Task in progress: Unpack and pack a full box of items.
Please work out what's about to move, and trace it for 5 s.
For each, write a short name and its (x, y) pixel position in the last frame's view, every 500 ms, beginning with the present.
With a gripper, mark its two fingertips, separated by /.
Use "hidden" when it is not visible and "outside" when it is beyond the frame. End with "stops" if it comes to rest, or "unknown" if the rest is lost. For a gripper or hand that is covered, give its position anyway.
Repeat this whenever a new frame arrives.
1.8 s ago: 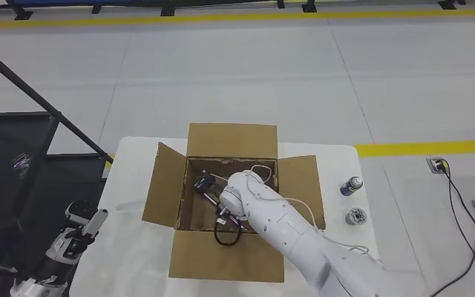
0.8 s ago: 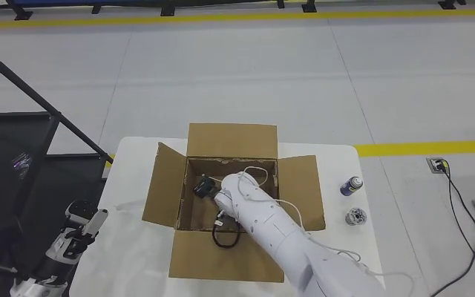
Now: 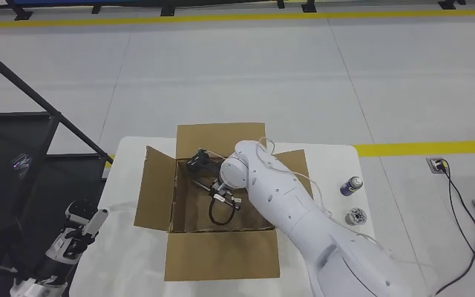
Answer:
metal rod with black band: (216, 195) (246, 199) (250, 203) (251, 204) (244, 205) (232, 198) (242, 196) (284, 206) (326, 216) (332, 223) (323, 224)
robot's right gripper: (213, 194)/(214, 193) (244, 200)/(245, 198) (244, 205)/(252, 199) (244, 206)/(252, 199) (245, 203)/(245, 202) (219, 203)/(220, 202) (258, 183)/(260, 182) (335, 201)/(337, 201) (333, 218)/(334, 218) (331, 224)/(332, 225) (322, 222)/(338, 224)

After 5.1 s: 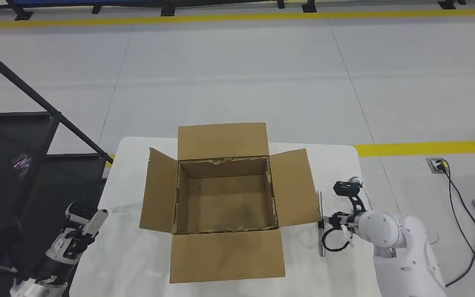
robot's right gripper: (322, 219)/(338, 220) (316, 188)/(354, 187) (285, 194)/(317, 189) (275, 210)/(308, 201) (293, 200)/(330, 197) (303, 193)/(341, 195) (316, 188)/(356, 198) (312, 209)/(352, 212) (313, 218)/(333, 218) (308, 222)/(327, 222) (312, 224)/(320, 224)

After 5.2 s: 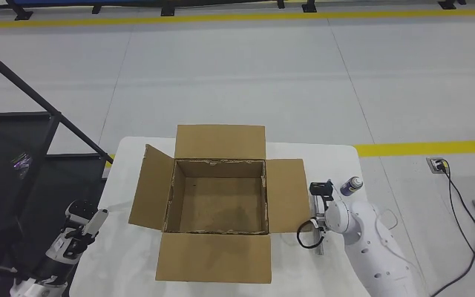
metal rod with black band: (318, 222) (344, 193) (345, 183) (341, 176) (313, 144) (268, 139) (251, 154) (237, 177) (227, 198) (230, 208) (231, 209)
robot's right gripper: (316, 222)/(317, 222) (342, 194)/(343, 194) (343, 184)/(344, 184) (342, 178)/(343, 178) (313, 147)/(314, 146) (257, 142)/(258, 141) (256, 142)/(257, 142) (226, 171)/(226, 170) (221, 199)/(222, 198) (228, 207)/(229, 206) (228, 211)/(229, 210)

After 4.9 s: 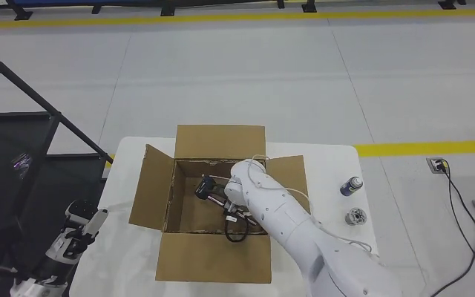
robot's right gripper: (228, 210)/(229, 209) (223, 220)/(234, 202) (209, 211)/(223, 182) (201, 205)/(213, 165) (185, 213)/(198, 161) (183, 206)/(197, 155) (240, 194)/(270, 143) (314, 202)/(357, 170) (321, 209)/(365, 178) (345, 230)/(387, 210) (344, 226)/(383, 215)

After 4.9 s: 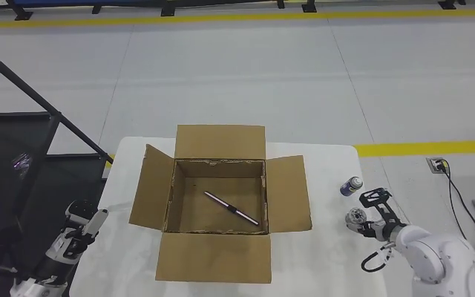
round metal part with holes: (356, 217) (356, 217) (356, 217) (360, 208) (343, 193) (296, 176) (262, 176) (247, 180) (238, 185) (228, 190) (228, 190)
robot's right gripper: (346, 226)/(386, 214) (342, 222)/(378, 216) (339, 219)/(376, 215) (345, 215)/(365, 212) (349, 194)/(367, 186) (275, 177)/(290, 163) (247, 179)/(261, 166) (234, 182)/(247, 168) (219, 190)/(229, 177) (221, 195)/(231, 183) (213, 201)/(233, 176)

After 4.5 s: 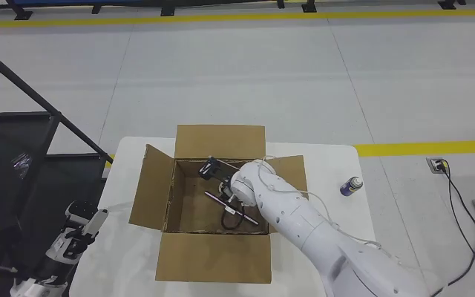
blue spray can: (351, 186) (351, 186) (351, 186) hidden hidden (351, 186) (351, 186) (348, 178) (327, 160) (278, 158) (247, 187)
robot's right gripper: (221, 195)/(231, 183) (213, 201)/(233, 176) (202, 204)/(221, 167) (220, 197)/(244, 156) (318, 176)/(368, 164) (333, 177)/(378, 177) (334, 179)/(374, 181) (339, 181)/(360, 182) (335, 153)/(346, 151) (255, 159)/(263, 148) (240, 191)/(244, 180)

